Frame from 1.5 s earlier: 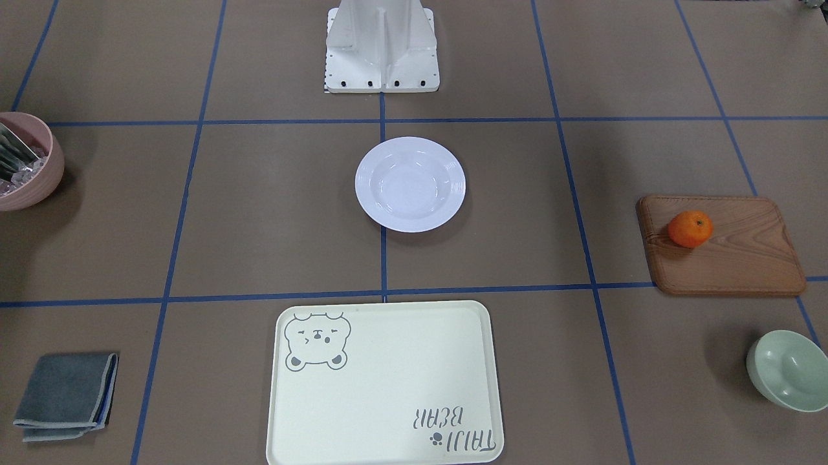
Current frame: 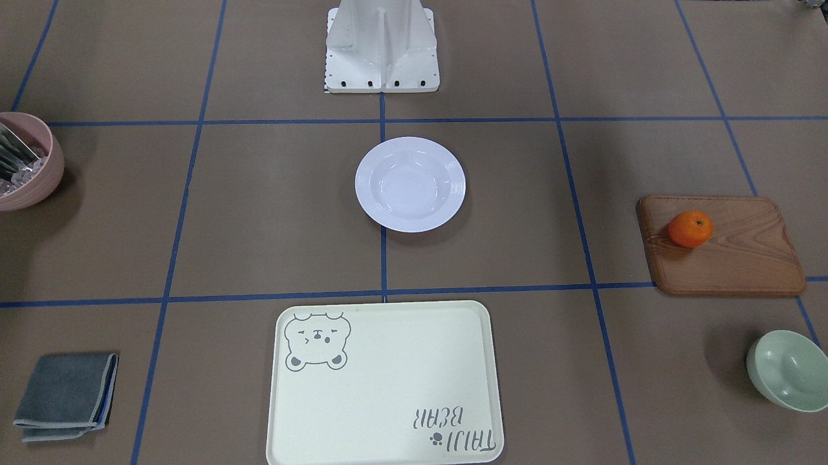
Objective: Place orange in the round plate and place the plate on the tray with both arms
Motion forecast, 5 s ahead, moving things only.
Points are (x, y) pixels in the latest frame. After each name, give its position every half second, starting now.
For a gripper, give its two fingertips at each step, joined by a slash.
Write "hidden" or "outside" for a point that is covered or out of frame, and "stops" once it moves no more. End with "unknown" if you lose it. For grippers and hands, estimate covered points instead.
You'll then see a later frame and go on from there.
orange: (690, 229) (690, 229) (690, 229) (690, 229) (690, 229) (690, 229) (686, 228) (650, 225) (615, 222) (520, 196) (439, 177)
robot's left gripper: outside outside outside/(810, 209) (777, 215)/(727, 209) (736, 223)/(688, 218) (720, 228)/(674, 222) (708, 226)/(665, 220) (702, 224)/(668, 219) (672, 222)/(634, 221) (508, 183)/(472, 187) (436, 168)/(402, 172)

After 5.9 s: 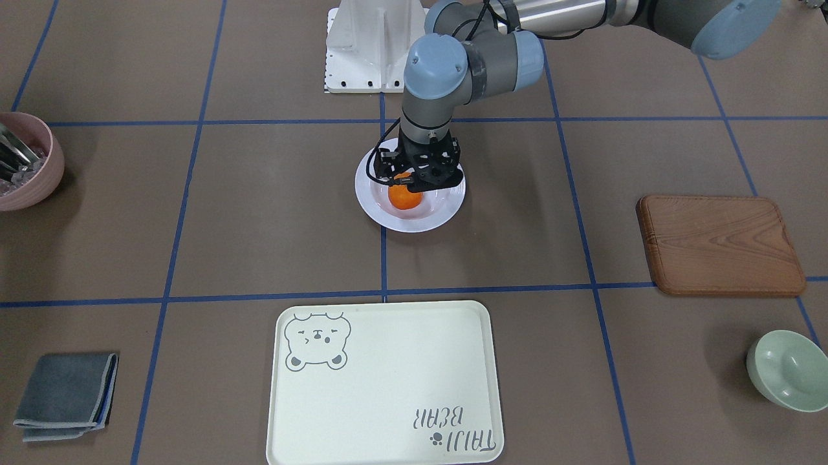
robot's left gripper: (438, 177)/(395, 183) (508, 182)/(459, 189) (630, 209)/(575, 214) (698, 236)/(642, 245) (735, 254)/(677, 262) (739, 258)/(681, 266) (741, 259)/(683, 267) stops
robot's right gripper: outside (21, 205)/outside (167, 209)/(125, 215) (296, 189)/(259, 195) (357, 156)/(324, 169) (372, 157)/(340, 170) (382, 161)/(349, 173) (384, 167)/(353, 179) (389, 170)/(359, 181) (397, 173)/(367, 184) (398, 176)/(367, 186)

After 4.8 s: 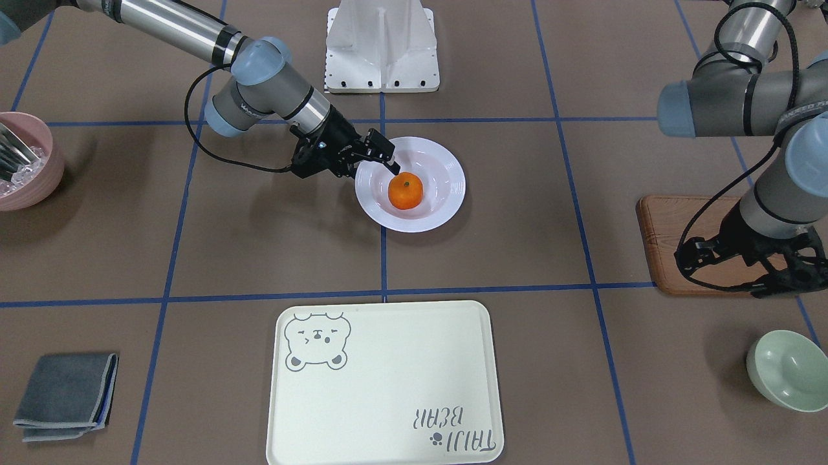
orange: (405, 190) (412, 192) (419, 194) (429, 196) (440, 197) (452, 198) (455, 209) (449, 238) (423, 312) (397, 385) (403, 403)
round white plate: (410, 185) (417, 186) (424, 188) (431, 188) (436, 186) (441, 185) (442, 195) (436, 223) (410, 295) (386, 365) (393, 381)
robot's left gripper: (744, 262)/(687, 270) (744, 262)/(687, 270) (744, 262)/(687, 270) (744, 262)/(687, 270) (747, 262)/(690, 271) (749, 263)/(691, 272) (749, 263)/(692, 272) (750, 263)/(692, 273) (751, 264)/(693, 273) (759, 265)/(700, 275) (779, 268)/(718, 280)
robot's right gripper: (398, 174)/(368, 185) (399, 176)/(369, 186) (404, 176)/(376, 185) (403, 182)/(391, 186) (404, 179)/(400, 180) (408, 172)/(407, 172) (410, 169)/(409, 170) (397, 199)/(396, 199) (371, 275)/(370, 275) (351, 332)/(350, 332) (362, 359)/(361, 358)

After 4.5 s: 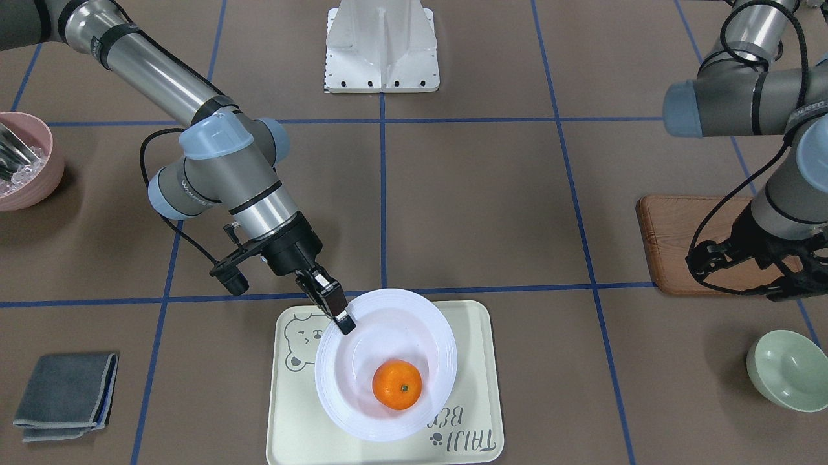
orange: (397, 385) (403, 402) (409, 418) (405, 408) (402, 399) stops
round white plate: (386, 364) (393, 381) (400, 396) (396, 392) stops
robot's left gripper: (758, 265)/(699, 275) (779, 268)/(718, 280) (781, 268)/(721, 280) (781, 268)/(721, 280) (787, 270)/(726, 283) (790, 270)/(728, 283) (813, 271)/(750, 283) outside outside outside outside
robot's right gripper: (351, 331)/(350, 331) (361, 358)/(360, 357) (368, 367)/(367, 366) (372, 365)/(367, 362) (362, 348)/(330, 336) (310, 313)/(264, 302) (187, 294)/(130, 292) (43, 266)/outside outside outside outside

